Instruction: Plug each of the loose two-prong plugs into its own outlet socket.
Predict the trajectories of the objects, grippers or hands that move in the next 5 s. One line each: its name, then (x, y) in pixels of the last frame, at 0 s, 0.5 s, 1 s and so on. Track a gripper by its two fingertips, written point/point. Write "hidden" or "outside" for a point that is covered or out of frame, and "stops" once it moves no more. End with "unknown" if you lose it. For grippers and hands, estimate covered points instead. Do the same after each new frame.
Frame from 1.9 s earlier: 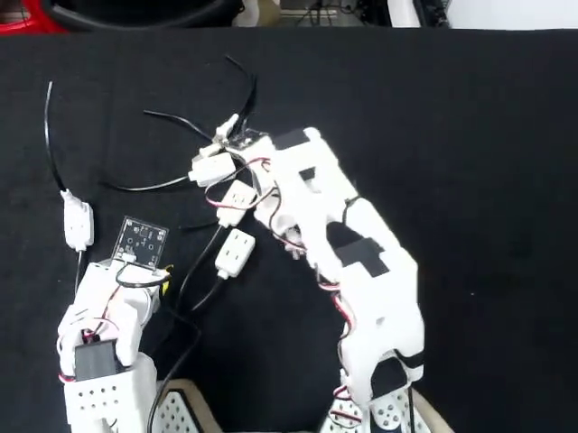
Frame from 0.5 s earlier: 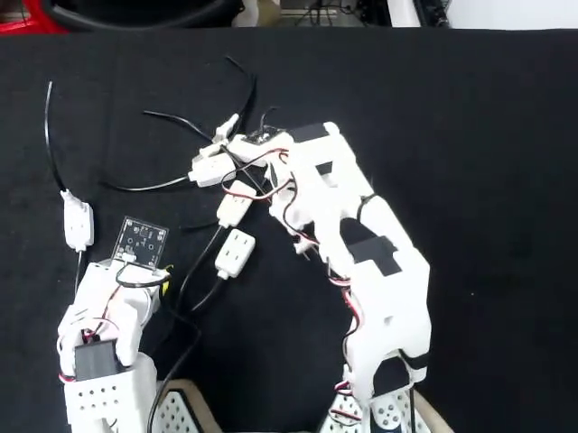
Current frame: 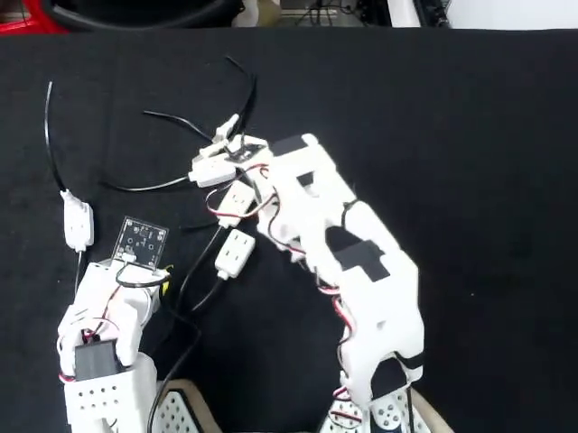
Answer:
white two-prong plug with black cord: (296, 252) (294, 252) (298, 254) (298, 264) (298, 266) (297, 262) (285, 233) hidden hidden hidden hidden
left gripper: (170, 270)/(160, 268) (170, 270)/(160, 268) (170, 270)/(160, 268) (170, 270)/(160, 268) (170, 270)/(160, 268) (170, 270)/(160, 268) (167, 253)/(150, 249) (216, 216)/(172, 197) (187, 210)/(137, 207) (168, 213)/(117, 216) (156, 222)/(106, 224)
right gripper: (291, 257)/(305, 245) (289, 258)/(304, 246) (291, 261)/(306, 249) (290, 267)/(306, 256) (290, 269)/(305, 258) (290, 265)/(304, 254) (277, 239)/(293, 228) (229, 259)/(241, 247) (238, 255)/(250, 243) stops

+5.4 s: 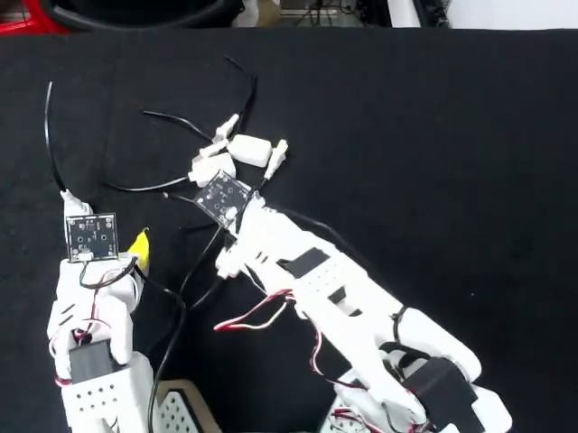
white outlet socket with black cord: (235, 253) (236, 254) (240, 259) (243, 262) (241, 268) (229, 283) (263, 270) (314, 238) (343, 226) (340, 253) (340, 253)
white two-prong plug with black cord: hidden hidden hidden (255, 247) (259, 249) hidden (282, 247) (306, 227) (320, 226) (319, 235) (319, 235)
left gripper: (146, 229)/(98, 231) (154, 221)/(105, 223) (172, 210)/(122, 210) (162, 207)/(113, 208) (123, 219)/(78, 225) (102, 235)/(65, 243) (93, 242)/(60, 250) (128, 230)/(85, 234) (202, 207)/(154, 195) (278, 197)/(231, 178) (267, 204)/(230, 188)
right gripper: (235, 256)/(246, 244) (236, 254)/(247, 242) (242, 254)/(253, 242) (249, 255)/(261, 242) (245, 263)/(256, 250) (224, 280)/(233, 267) (251, 267)/(262, 254) (299, 233)/(313, 221) (331, 204)/(358, 191) (387, 188)/(415, 186) (388, 188)/(417, 186)

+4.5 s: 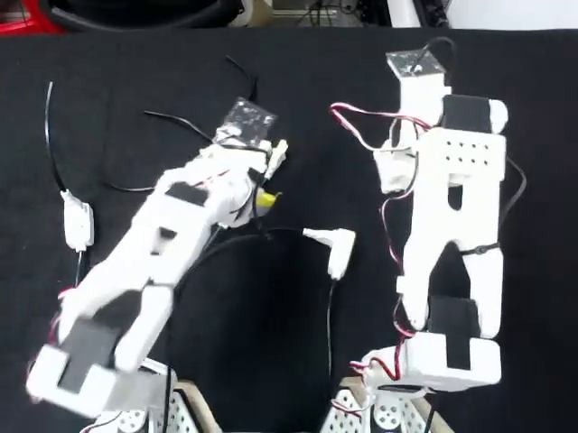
white outlet socket with black cord: (236, 204) (236, 207) (228, 229) (225, 270) (216, 317) hidden hidden (207, 313) (206, 308) (202, 302) (199, 299)
left gripper: (278, 197)/(231, 178) (267, 204)/(230, 188) (257, 232)/(229, 216) (253, 275)/(229, 258) (259, 309)/(232, 292) (236, 341)/(215, 323) (237, 343)/(216, 324) (223, 325)/(204, 306) (217, 311)/(198, 293) (198, 284)/(177, 269) (176, 266)/(154, 254)
right gripper: (387, 188)/(415, 186) (388, 188)/(417, 186) (387, 187)/(416, 185) (386, 189)/(415, 187) (386, 191)/(415, 189) (386, 190)/(415, 189) (386, 189)/(415, 187) (386, 189)/(415, 187) (386, 189)/(415, 187) (385, 190)/(414, 188) (362, 186)/(391, 185)

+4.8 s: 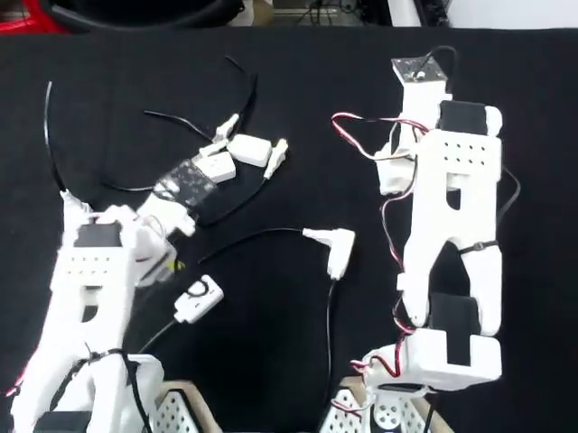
white two-prong plug with black cord: (276, 159) (276, 159) (275, 160) (271, 163) (271, 171) (279, 162) (272, 205) (266, 248) (266, 257) stops
left gripper: (183, 265)/(161, 253) (166, 266)/(145, 257) (148, 267)/(129, 261) (145, 267)/(129, 263) (145, 268)/(133, 265) (154, 267)/(143, 264) stops
right gripper: (385, 190)/(414, 189) (328, 179)/(357, 180) (271, 168)/(300, 171) (259, 168)/(280, 170) (263, 175)/(278, 174) (273, 168)/(287, 161) (271, 199)/(289, 188) (269, 229)/(290, 215) (263, 238)/(287, 235) (257, 242)/(282, 254) (260, 261)/(279, 255)

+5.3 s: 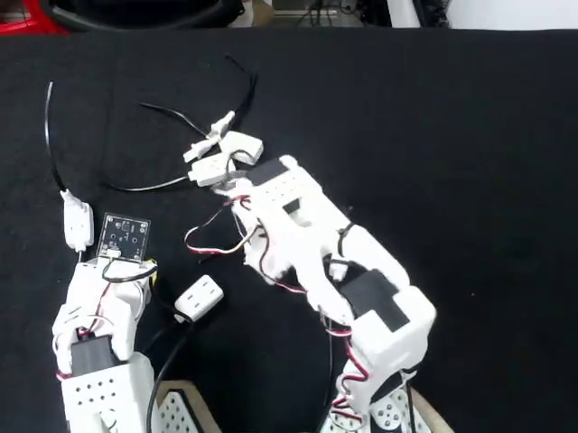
white two-prong plug with black cord: (268, 262) (260, 246) (258, 238) (258, 232) (258, 229) (256, 228) (261, 236) (254, 188) (233, 204) (213, 221) (210, 244)
left gripper: (156, 267)/(145, 264) (156, 267)/(145, 264) (156, 267)/(145, 264) (156, 267)/(145, 264) (156, 267)/(145, 264) (156, 267)/(145, 264) (156, 267)/(145, 264) (154, 255)/(132, 252) (176, 232)/(143, 228) (198, 209)/(154, 204) (189, 204)/(144, 201)
right gripper: (264, 275)/(278, 253) (263, 254)/(263, 238) (260, 239)/(263, 233) (255, 226)/(267, 232) (254, 221)/(268, 231) (254, 220)/(267, 231) (256, 224)/(272, 230) (248, 180)/(264, 187) (226, 203)/(238, 201) (203, 226)/(213, 216) (206, 249)/(214, 235)

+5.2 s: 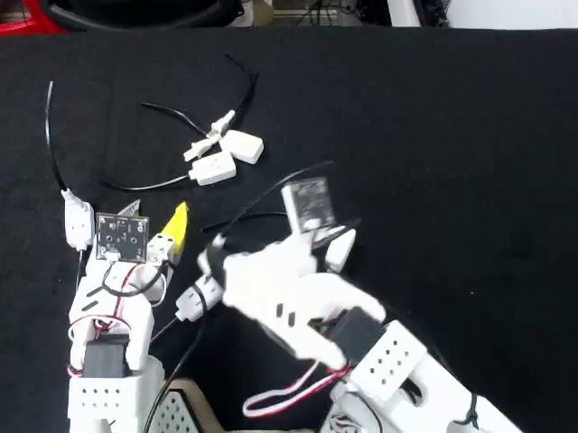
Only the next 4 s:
white two-prong plug with black cord: (209, 253) (207, 232) (205, 223) (223, 226) (235, 235) (235, 245) (242, 250) (250, 253) (258, 256)
left gripper: (185, 202)/(140, 199) (204, 227)/(164, 210) (211, 233)/(171, 208) (196, 234)/(161, 218) (173, 240)/(142, 234) (151, 245)/(119, 244) (146, 246)/(115, 246) stops
right gripper: (208, 258)/(215, 243) (206, 238)/(213, 223) (204, 238)/(214, 226) (220, 240)/(230, 228) (232, 244)/(241, 231) (231, 253)/(244, 241) (241, 251)/(252, 235) (254, 246)/(261, 226) (267, 241)/(270, 217)

